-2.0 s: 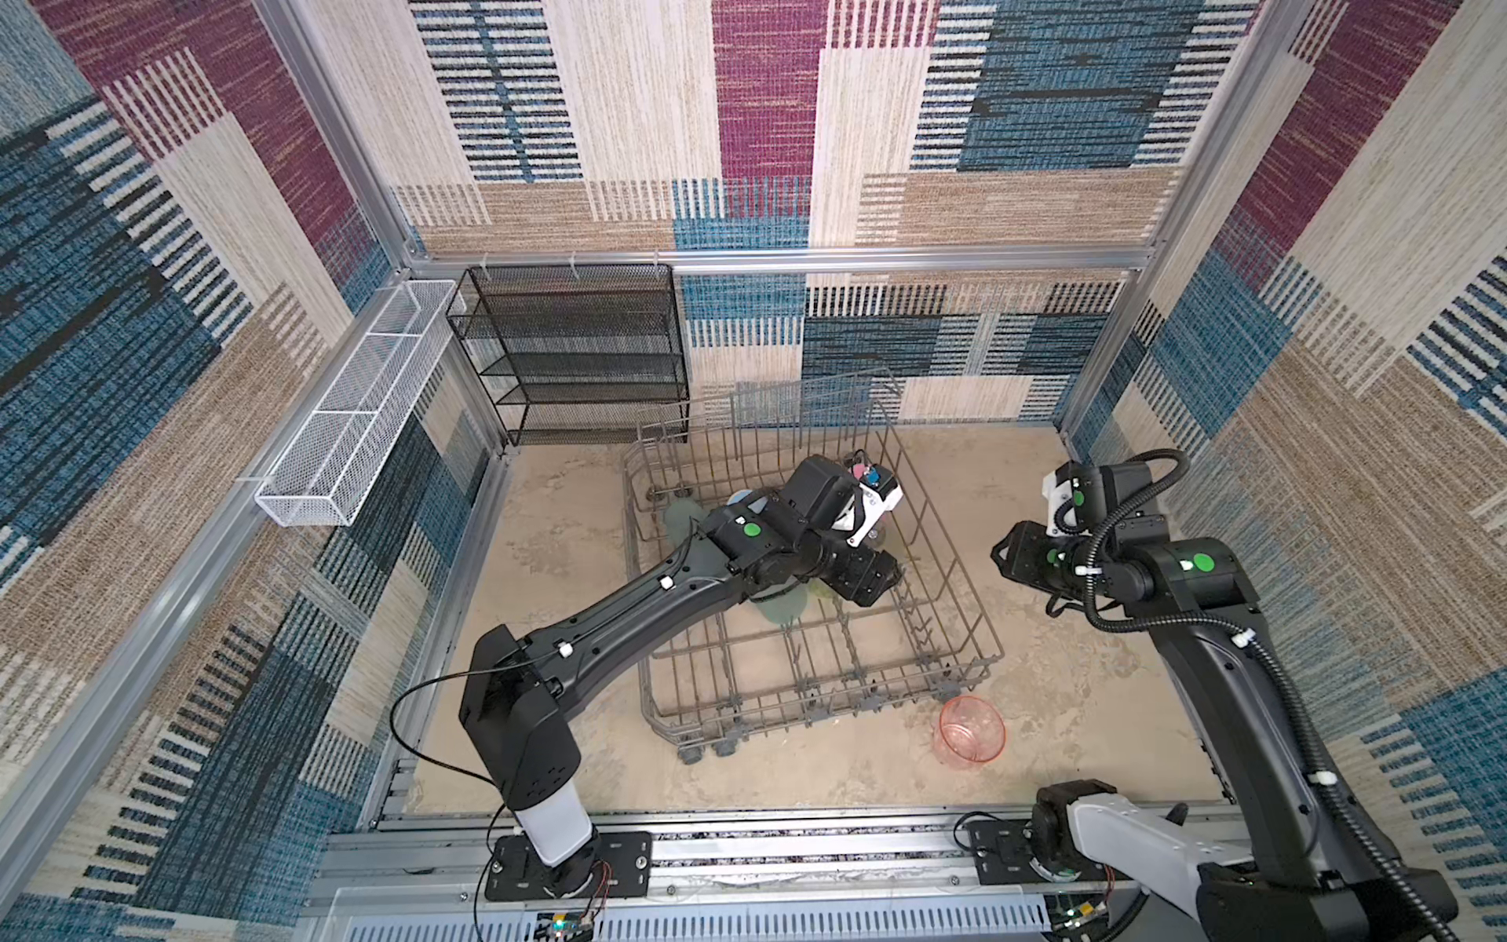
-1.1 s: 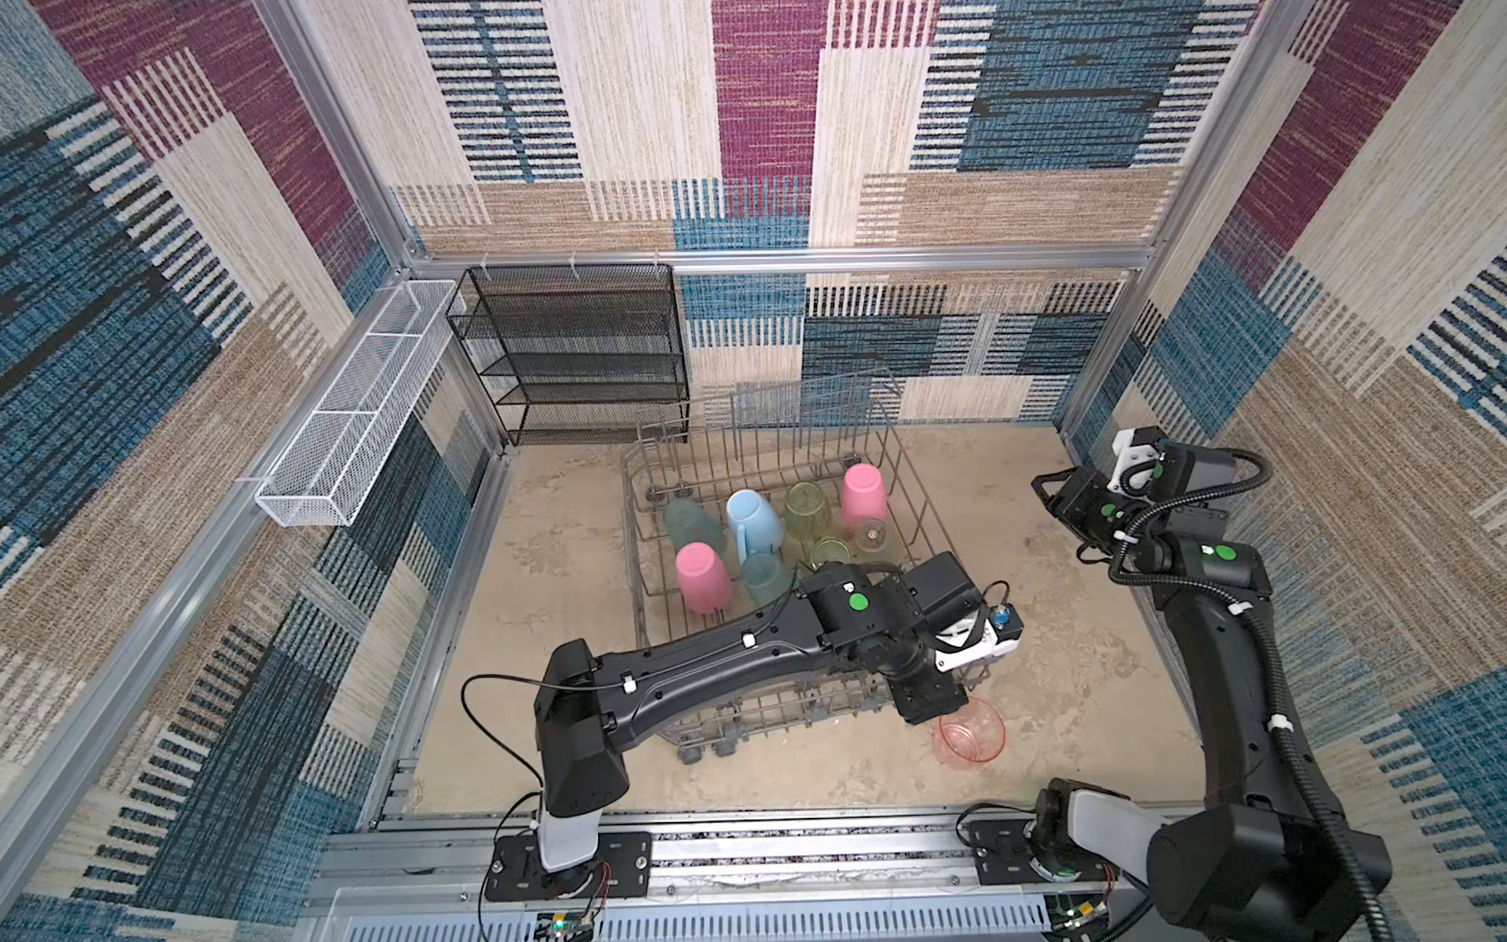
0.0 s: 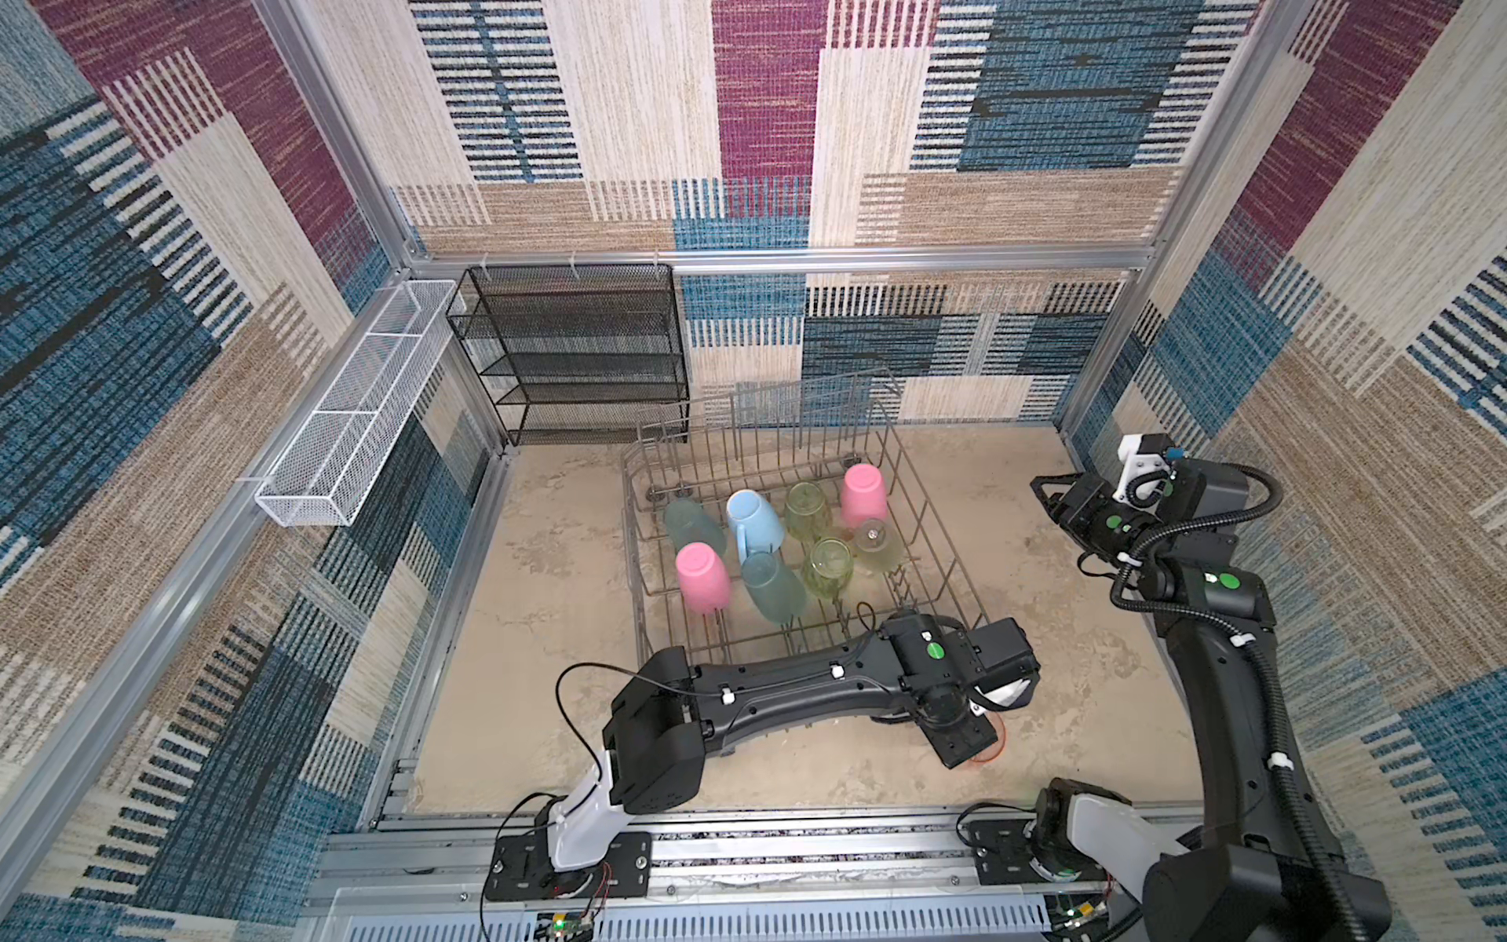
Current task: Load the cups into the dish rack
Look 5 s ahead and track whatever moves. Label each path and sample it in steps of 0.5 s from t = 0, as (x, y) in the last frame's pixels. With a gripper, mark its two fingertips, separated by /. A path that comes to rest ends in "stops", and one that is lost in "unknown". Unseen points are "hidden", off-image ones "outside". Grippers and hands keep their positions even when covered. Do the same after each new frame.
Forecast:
translucent pink cup: (968, 730) (968, 730) hidden hidden hidden hidden hidden hidden hidden (810, 513) (794, 487)
robot's left gripper: (943, 714)/(968, 751) (951, 724)/(974, 761) (962, 735)/(984, 774) (963, 747)/(982, 783) (966, 752)/(975, 769) (972, 748)/(975, 753) (975, 742)/(977, 746) (979, 731)/(982, 736) (956, 667)/(959, 672) (867, 549)/(871, 551) (793, 466)/(796, 467)
robot's right gripper: (1035, 481)/(1051, 497) (1036, 482)/(1052, 498) (1035, 481)/(1051, 497) (1035, 483)/(1051, 498) (1035, 483)/(1052, 499) (1040, 480)/(1056, 496) (1046, 474)/(1063, 489) (1054, 461)/(1072, 477) (1058, 452)/(1076, 469) (996, 446)/(1012, 460) (896, 412)/(910, 425)

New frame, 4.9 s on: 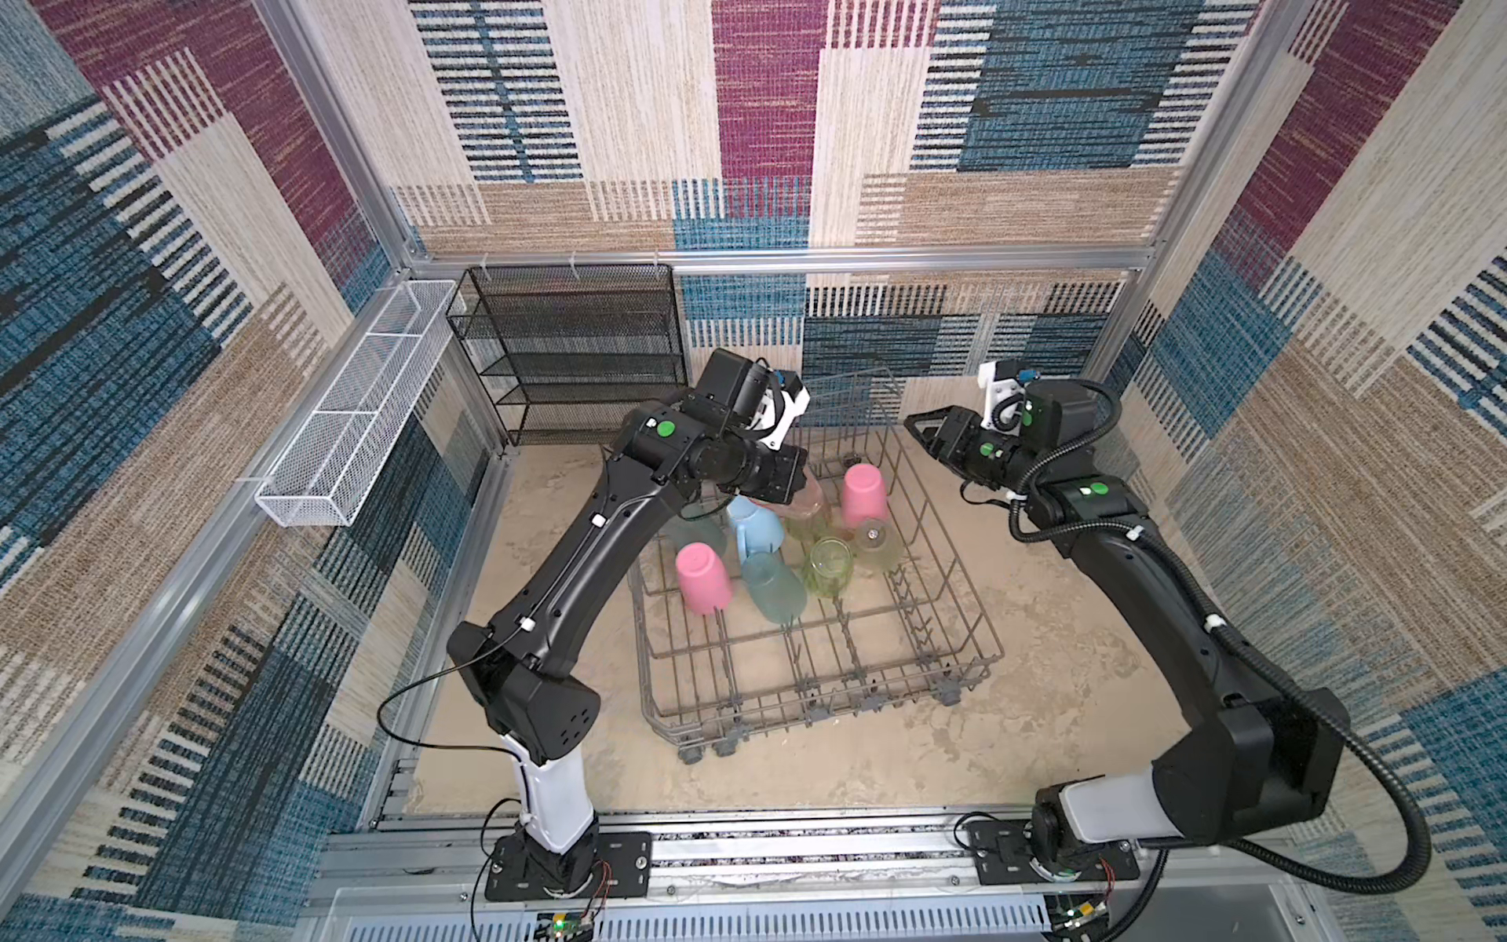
translucent pink cup: (794, 495) (798, 457) (803, 418) (808, 395) (814, 393) (820, 392) (827, 391) (843, 387) (861, 393) (888, 433) (917, 484)
robot's left gripper: (801, 482)/(804, 483) (774, 419)/(776, 418) (783, 389)/(785, 387) (799, 377)/(800, 375) (812, 373)/(813, 371) (822, 372)/(823, 370) (821, 375)/(823, 371) (812, 390)/(820, 379) (796, 408)/(809, 398) (762, 434)/(783, 427) (736, 446)/(784, 441)
robot's right gripper: (908, 420)/(924, 432) (867, 388)/(878, 409) (850, 367)/(853, 405) (845, 360)/(844, 407) (843, 354)/(840, 398) (841, 359)/(842, 399) (844, 359)/(846, 397) (853, 357)/(863, 390) (864, 366)/(885, 393) (892, 407)/(927, 425) (907, 468)/(950, 478)

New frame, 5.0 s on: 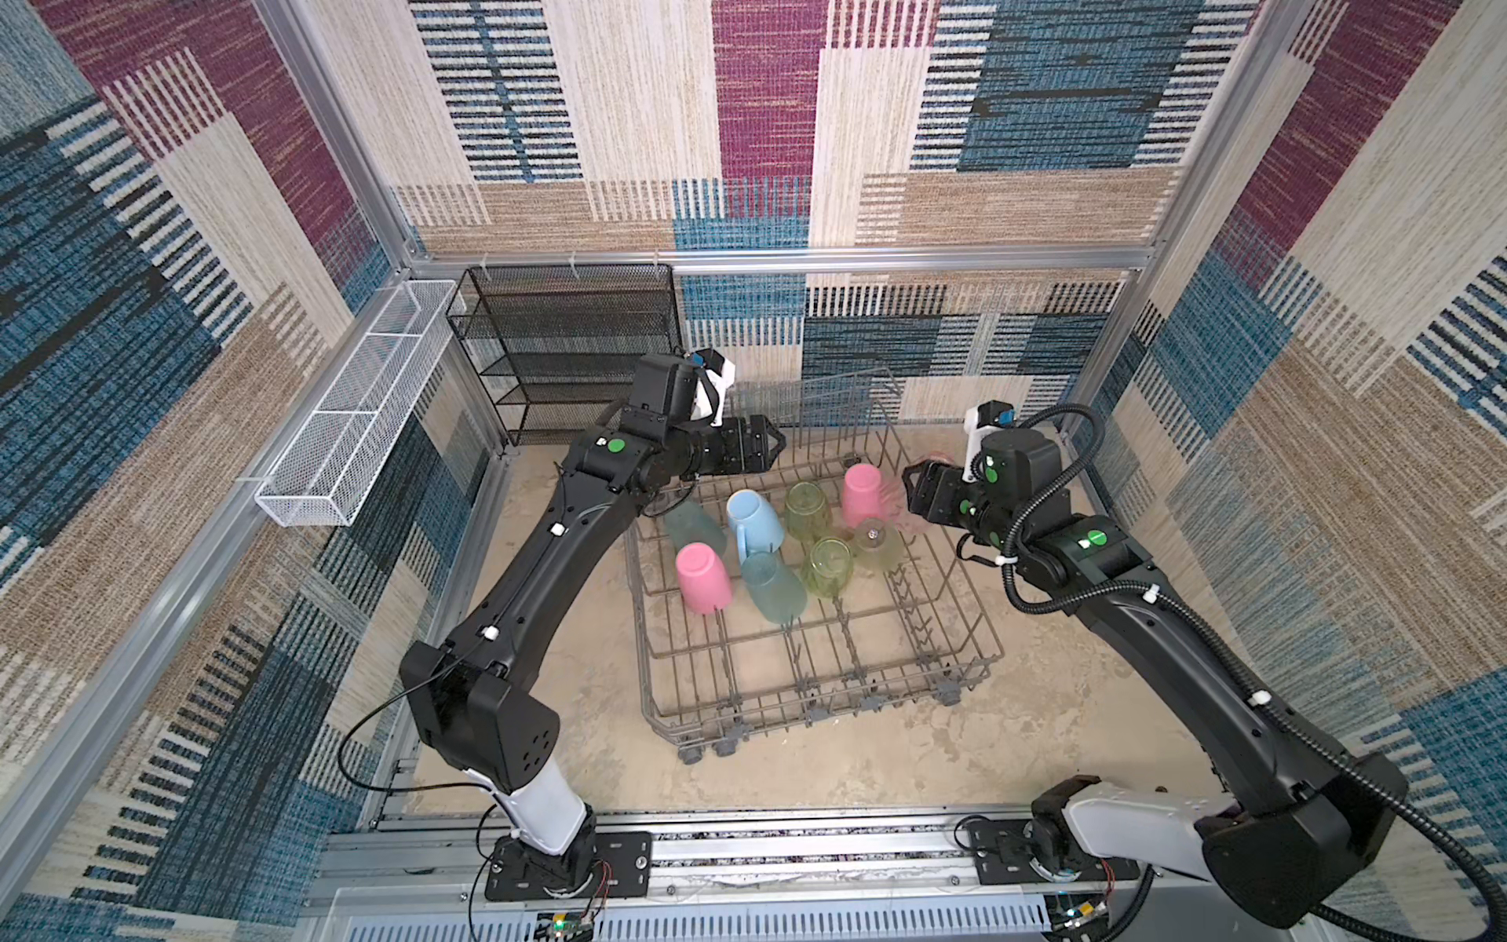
translucent pink cup: (918, 487) (925, 530) hidden hidden hidden hidden hidden hidden hidden (918, 608) (918, 608)
robot's left gripper: (735, 447)/(784, 443) (724, 487)/(785, 502) (706, 505)/(769, 524) (701, 501)/(764, 521) (696, 500)/(759, 519) (693, 501)/(756, 519) (693, 501)/(756, 520) (691, 501)/(755, 520) (673, 489)/(740, 508) (548, 476)/(623, 469) (491, 583)/(551, 550)
robot's right gripper: (908, 472)/(951, 482) (909, 526)/(956, 529) (904, 562)/(951, 562) (898, 580)/(944, 580) (891, 589)/(937, 588) (890, 599)/(936, 599) (888, 603)/(933, 602) (879, 589)/(940, 585) (881, 520)/(948, 516) (953, 446)/(1021, 455) (1002, 500)/(1066, 516)

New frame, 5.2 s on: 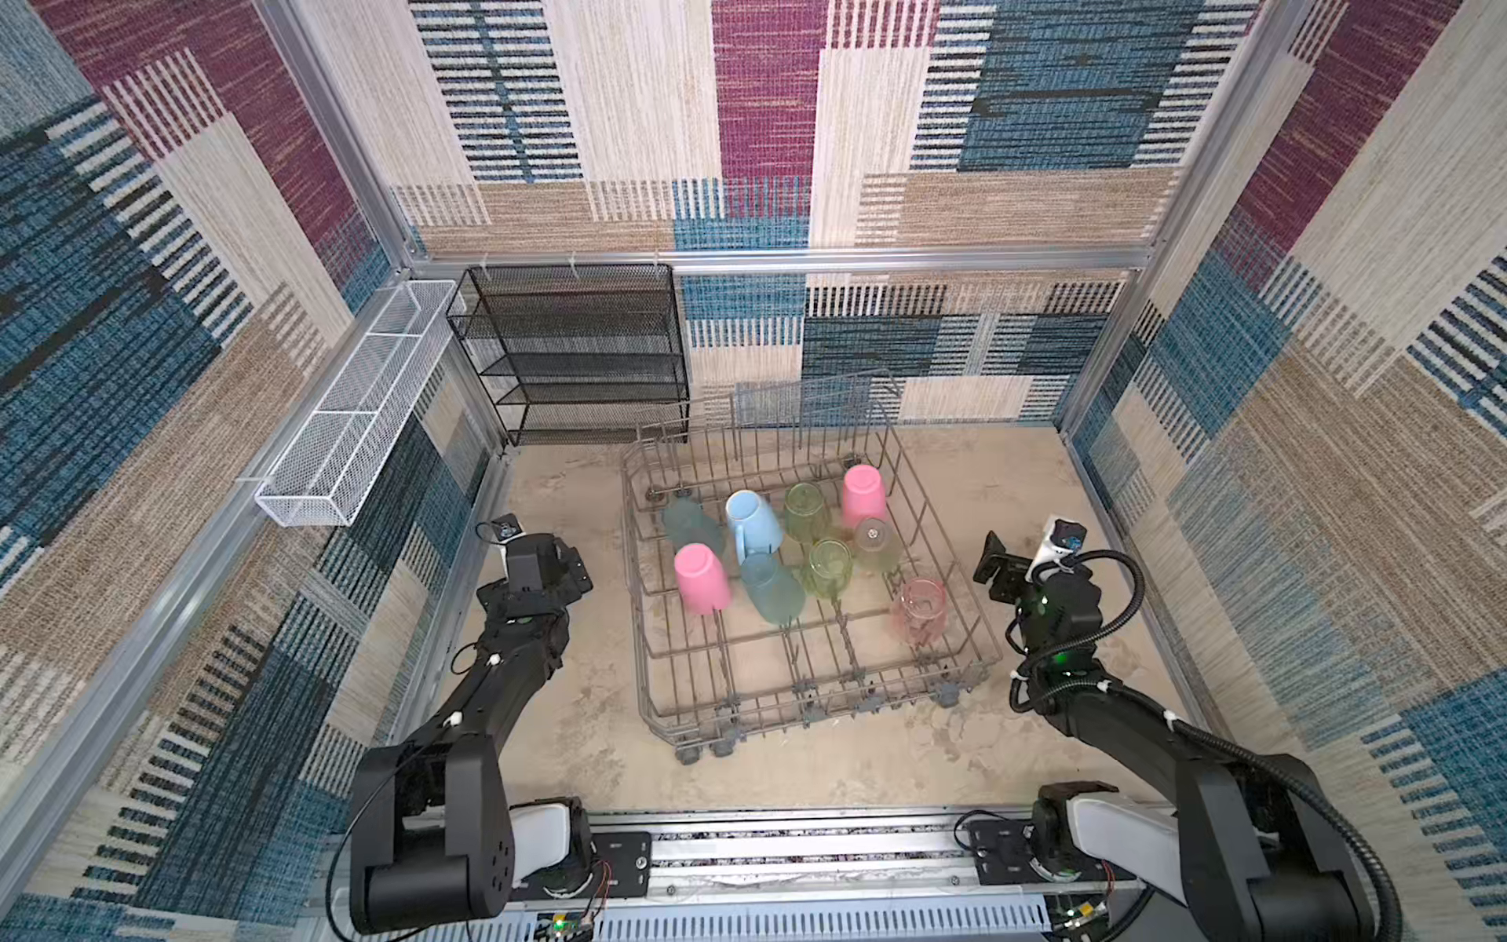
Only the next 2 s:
robot's left gripper: (503, 588)/(563, 562) (542, 581)/(600, 568) (556, 570)/(614, 562) stops

